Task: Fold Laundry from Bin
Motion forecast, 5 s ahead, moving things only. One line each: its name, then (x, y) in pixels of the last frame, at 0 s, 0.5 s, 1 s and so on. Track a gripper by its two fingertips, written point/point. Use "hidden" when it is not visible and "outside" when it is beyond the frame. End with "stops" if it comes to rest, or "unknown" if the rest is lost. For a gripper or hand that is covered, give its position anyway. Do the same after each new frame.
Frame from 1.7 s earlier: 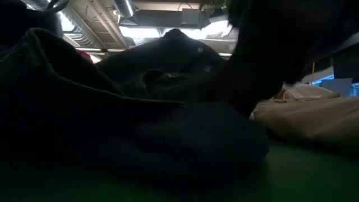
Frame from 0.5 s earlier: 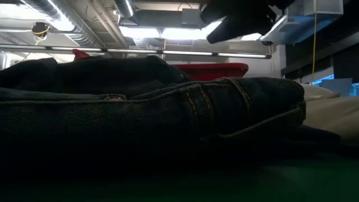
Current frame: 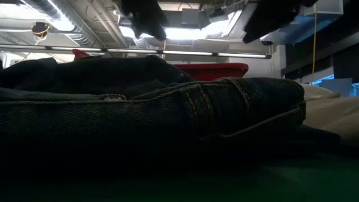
dark blue jeans: (146, 115) (146, 115) (146, 115) (146, 113) (146, 108) (127, 91) (108, 75) (98, 65) (99, 65) stops
left gripper: (137, 38)/(164, 40) (149, 56)/(170, 58) (162, 74)/(176, 75) (168, 68)/(178, 68) (164, 24)/(173, 24) outside outside outside outside outside outside
right gripper: (245, 30)/(245, 43) (250, 33)/(251, 45) (255, 36)/(256, 47) (257, 39)/(259, 49) (257, 41)/(260, 52) (259, 54)/(267, 65) (261, 63)/(270, 75) (260, 62)/(264, 75) (242, 59)/(246, 74) (224, 56)/(229, 72) (206, 53)/(212, 70)

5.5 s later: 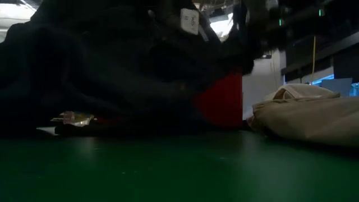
dark blue jeans: (104, 65) (127, 75) (151, 83) (140, 89) (128, 90) (113, 94) (109, 95) (109, 97) (109, 100) stops
left gripper: outside outside outside outside outside (129, 11)/(137, 11) (133, 12)/(141, 12) (138, 15)/(147, 15) (144, 26)/(152, 26) (155, 31)/(163, 31) (161, 31)/(170, 31)
right gripper: (213, 50)/(217, 58) outside outside outside outside (190, 27)/(194, 32) (186, 18)/(190, 23) (182, 10)/(186, 15) (181, 16)/(186, 25) (182, 15)/(193, 38) (188, 22)/(195, 35)

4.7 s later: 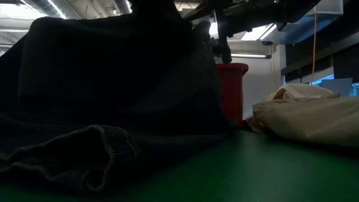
dark blue jeans: (109, 101) (111, 101) (126, 100) (140, 98) (149, 101) (149, 104) (149, 104) (149, 104) (151, 104) (149, 88) (151, 82)
right gripper: (183, 19)/(196, 44) (190, 24)/(195, 31) outside outside outside outside outside outside outside outside outside

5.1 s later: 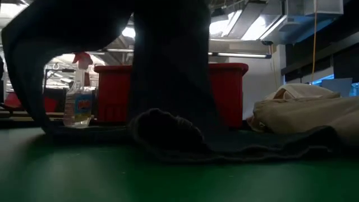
dark blue jeans: (151, 81) (171, 84) (184, 91) (196, 98) (198, 100) (199, 101) (199, 101) (199, 101) (199, 101) (199, 101) (195, 94)
left gripper: outside outside outside outside (58, 54)/(63, 42) (46, 74)/(50, 66) (44, 111)/(51, 106) (47, 129)/(55, 123) (55, 123)/(62, 119) (51, 125)/(59, 123) (52, 82)/(60, 81)

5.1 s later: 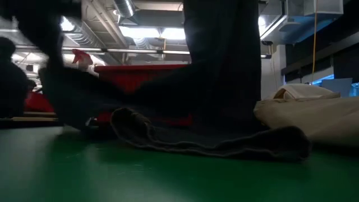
dark blue jeans: (194, 93) (205, 81) (190, 79) (183, 90) (178, 95) (177, 96) (177, 97) (171, 95) (171, 79) (201, 77) (213, 76)
left gripper: (53, 71)/(60, 70) outside outside (146, 27)/(156, 25) (112, 30)/(128, 26) (79, 52)/(97, 53) (70, 94)/(87, 90) (72, 87)/(80, 85) (123, 11)/(132, 10) outside outside

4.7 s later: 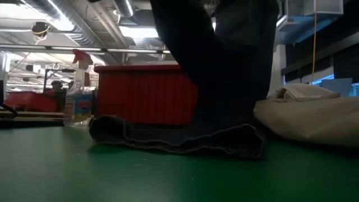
dark blue jeans: (213, 76) (213, 76) (196, 73) (174, 90) (188, 93) (194, 101) (196, 104) (196, 104) (185, 105) (153, 103) (117, 99)
left gripper: outside outside outside (67, 46)/(77, 45) (109, 38)/(118, 36) (91, 30)/(116, 29) (93, 55)/(119, 54) (107, 103)/(126, 100) (111, 106)/(124, 105) (82, 89)/(91, 88) (36, 70)/(46, 69)
right gripper: outside outside (251, 7)/(257, 7) (250, 7)/(257, 7) (247, 7)/(254, 7) (247, 7)/(254, 7) (247, 8)/(254, 8) (248, 10)/(255, 10) (249, 11)/(256, 11) (252, 14)/(259, 14) (258, 23)/(265, 23)

